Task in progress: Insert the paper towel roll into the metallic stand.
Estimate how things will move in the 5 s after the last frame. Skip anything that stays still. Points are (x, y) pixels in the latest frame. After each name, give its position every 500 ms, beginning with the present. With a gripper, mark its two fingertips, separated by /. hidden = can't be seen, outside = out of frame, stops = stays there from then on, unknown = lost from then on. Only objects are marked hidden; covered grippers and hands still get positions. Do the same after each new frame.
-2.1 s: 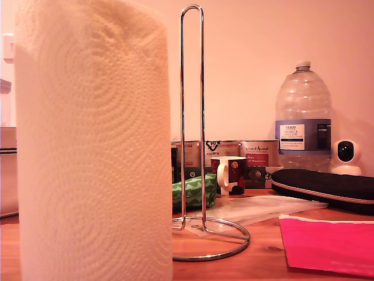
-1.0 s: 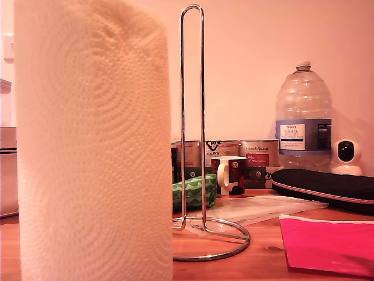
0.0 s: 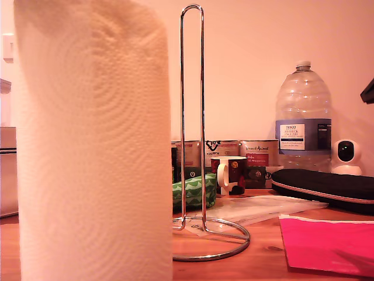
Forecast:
white paper towel roll: (95, 146) (104, 144) (95, 145) (92, 146) (90, 146) (87, 144) (85, 143) (85, 143) (86, 143) stops
right gripper: (365, 102)/(361, 95) (365, 105)/(360, 98) (365, 105)/(360, 98) (365, 105)/(360, 98) (349, 96)/(343, 89) (309, 76)/(301, 66) (271, 89)/(259, 80) (232, 137)/(227, 133) (194, 174)/(203, 171) (176, 199)/(185, 192) (170, 205)/(179, 197)

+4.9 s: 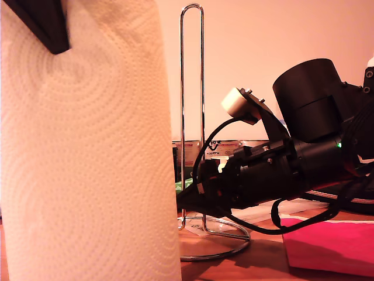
white paper towel roll: (88, 143) (89, 137) (88, 108) (79, 73) (93, 29) (96, 14) (96, 6) (107, 1) (144, 2) (157, 1) (159, 2)
metal wire towel stand: (195, 138) (196, 137) (196, 137) (203, 134) (208, 127) (219, 125) (231, 125) (242, 124) (252, 122) (256, 119) (250, 117)
left gripper: (62, 52)/(79, 54) (61, 42)/(78, 45) (58, 5)/(73, 9) outside outside outside outside outside outside outside outside
right gripper: (169, 205)/(180, 196) (172, 204)/(177, 201) (175, 203)/(180, 200) (186, 201)/(190, 198) (198, 199)/(201, 195) (213, 196)/(214, 192) (230, 193)/(228, 189) (245, 191)/(241, 187) (255, 190)/(251, 185) (261, 188)/(257, 183) (255, 184)/(251, 180)

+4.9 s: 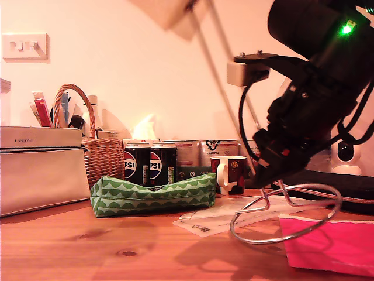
white paper towel roll: (161, 2) (145, 9) (131, 16) (123, 26) (115, 37) (118, 49) (123, 64) (125, 69) (116, 66) (123, 67) (139, 69)
metal wire towel stand: (252, 117) (227, 112) (202, 106) (175, 97) (149, 89) (145, 103) (143, 126) (144, 130) (131, 124) (135, 125) (150, 129)
right gripper: (257, 186)/(252, 181) (237, 174)/(234, 169) (216, 162)/(214, 157) (186, 152)/(186, 148) (156, 142)/(157, 138) (149, 159)/(151, 155) (145, 184)/(147, 180) (145, 190)/(146, 186) (146, 207)/(144, 198) (170, 173)/(168, 167) (205, 141)/(203, 135)

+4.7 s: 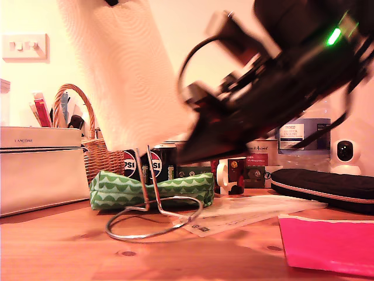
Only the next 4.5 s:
white paper towel roll: (125, 68) (145, 70) (165, 72) (181, 97) (192, 144) (198, 148) stops
metal wire towel stand: (137, 126) (155, 131) (172, 136) (186, 138) (193, 136) (196, 137) stops
left gripper: (113, 5)/(115, 9) outside outside outside outside outside outside outside (65, 15)/(60, 13) (36, 34)/(32, 30)
right gripper: (178, 162)/(176, 156) (216, 132)/(214, 126) (255, 103)/(252, 97) (278, 86)/(274, 80) (278, 87)/(275, 82) (275, 81)/(272, 77) (296, 72)/(293, 68) (333, 62)/(330, 57) (341, 54)/(338, 50) (350, 61)/(348, 57)

